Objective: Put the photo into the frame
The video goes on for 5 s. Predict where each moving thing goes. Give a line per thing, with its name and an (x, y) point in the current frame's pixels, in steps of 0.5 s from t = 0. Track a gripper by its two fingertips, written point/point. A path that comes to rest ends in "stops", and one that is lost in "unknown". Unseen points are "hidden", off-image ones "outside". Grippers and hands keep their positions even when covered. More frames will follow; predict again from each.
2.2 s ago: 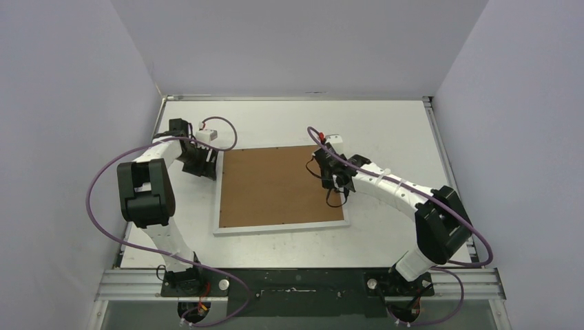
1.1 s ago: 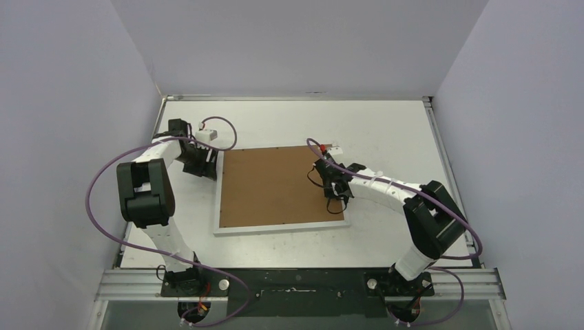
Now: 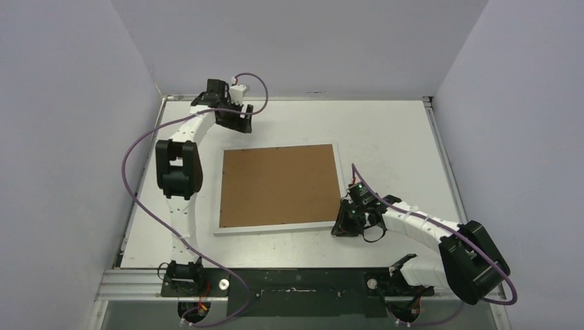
robot's left gripper: (235, 126)/(251, 131) (241, 132)/(254, 136) (222, 161)/(234, 163) (230, 151)/(243, 153) (235, 156)/(248, 157) (239, 157)/(251, 158) (242, 158)/(255, 160) (208, 159)/(223, 164) (193, 172)/(207, 178) (190, 171)/(206, 176) (185, 171)/(202, 175)
robot's right gripper: (332, 232)/(337, 234) (335, 197)/(339, 199) (337, 167)/(341, 170) (331, 153)/(335, 156) (330, 160)/(333, 162) (329, 161)/(331, 164) (312, 163)/(316, 166) (316, 183)/(327, 182) (277, 236)/(287, 219) (264, 248)/(268, 235) (262, 249)/(266, 238)

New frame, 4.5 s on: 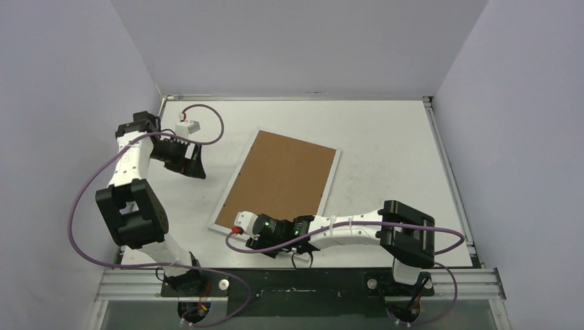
white picture frame with photo: (276, 191) (275, 190) (274, 183) (276, 170) (283, 165) (283, 165) (280, 166) (273, 168) (267, 171) (265, 171) (262, 171)
robot's left gripper: (190, 171)/(205, 176) (184, 170)/(202, 175) (179, 161)/(200, 168) (181, 143)/(197, 167) (197, 156)/(208, 186) (215, 161)/(223, 186) (216, 182)/(224, 205) (208, 174)/(222, 193) (186, 156)/(206, 165) (200, 171)/(218, 169) (206, 169)/(221, 165)
robot's right gripper: (263, 247)/(268, 235) (262, 248)/(266, 238) (257, 240)/(259, 235) (250, 196)/(253, 191) (260, 168)/(265, 162) (336, 137)/(355, 137) (329, 120)/(344, 122) (332, 144)/(347, 146) (318, 190)/(334, 190) (314, 168)/(329, 170) (309, 171)/(323, 174)

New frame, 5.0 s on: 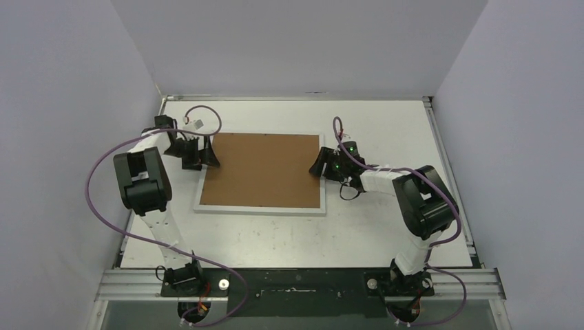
white picture frame with photo: (262, 171) (262, 154) (251, 159) (244, 162) (244, 162) (232, 165) (216, 169) (218, 167) (232, 157) (245, 147) (257, 134)
robot's left gripper: (206, 168)/(221, 165) (205, 134)/(219, 130) (238, 120)/(244, 113) (194, 113)/(208, 110) (180, 149)/(198, 147) (174, 155)/(191, 154) (151, 183)/(168, 181) (156, 182)/(171, 181) (178, 173)/(185, 174) (184, 135)/(190, 136) (199, 111)/(204, 112)
robot's right gripper: (309, 171)/(323, 174) (311, 168)/(323, 173) (302, 172)/(310, 179) (300, 175)/(311, 181) (293, 176)/(307, 181) (278, 170)/(292, 172) (263, 174)/(276, 174) (265, 174)/(278, 175) (290, 173)/(303, 176) (295, 171)/(306, 177) (297, 168)/(306, 176)

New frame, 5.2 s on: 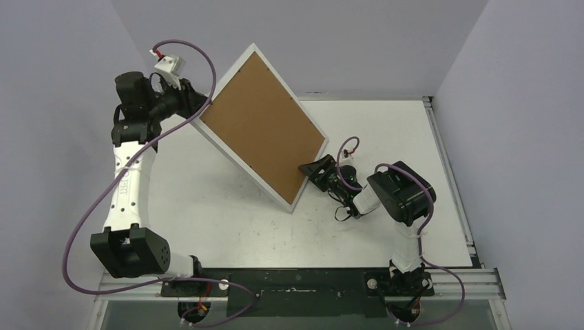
white picture frame with photo: (262, 128) (272, 119) (287, 132) (297, 142) (299, 147) (305, 151) (308, 152) (307, 156) (305, 159) stops
robot's left gripper: (210, 100)/(215, 102) (244, 91)/(247, 94) (291, 143)/(291, 144) (288, 169)/(290, 170) (275, 183)/(276, 184) (252, 155)/(255, 157) (250, 149)/(256, 151) (255, 173)/(259, 175) (250, 157)/(255, 160) (240, 124)/(249, 125) (219, 143)/(235, 142)
robot's right gripper: (299, 168)/(306, 176) (296, 165)/(302, 174) (280, 169)/(287, 178) (290, 164)/(301, 173) (299, 177)/(307, 188) (312, 189)/(321, 203) (322, 191)/(332, 209) (350, 190)/(364, 209) (354, 179)/(371, 197) (348, 177)/(366, 193) (368, 153)/(391, 163)

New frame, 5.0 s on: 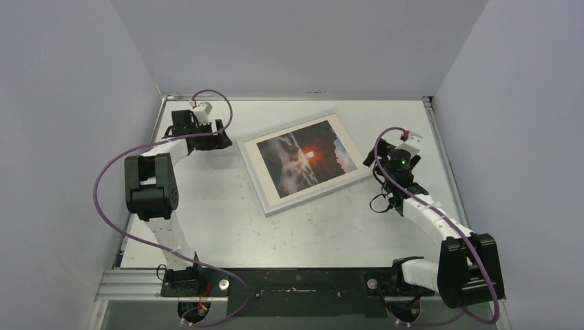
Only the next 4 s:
robot's left gripper: (216, 144)/(232, 143) (205, 172)/(227, 171) (199, 172)/(224, 174) (189, 169)/(215, 167) (195, 167)/(221, 166) (193, 172)/(219, 171) (194, 160)/(220, 160) (191, 164)/(218, 162) (191, 167)/(217, 165)
robot's right gripper: (371, 154)/(394, 164) (387, 156)/(409, 169) (379, 168)/(403, 175) (382, 174)/(408, 179) (381, 168)/(407, 173) (376, 168)/(402, 171) stops

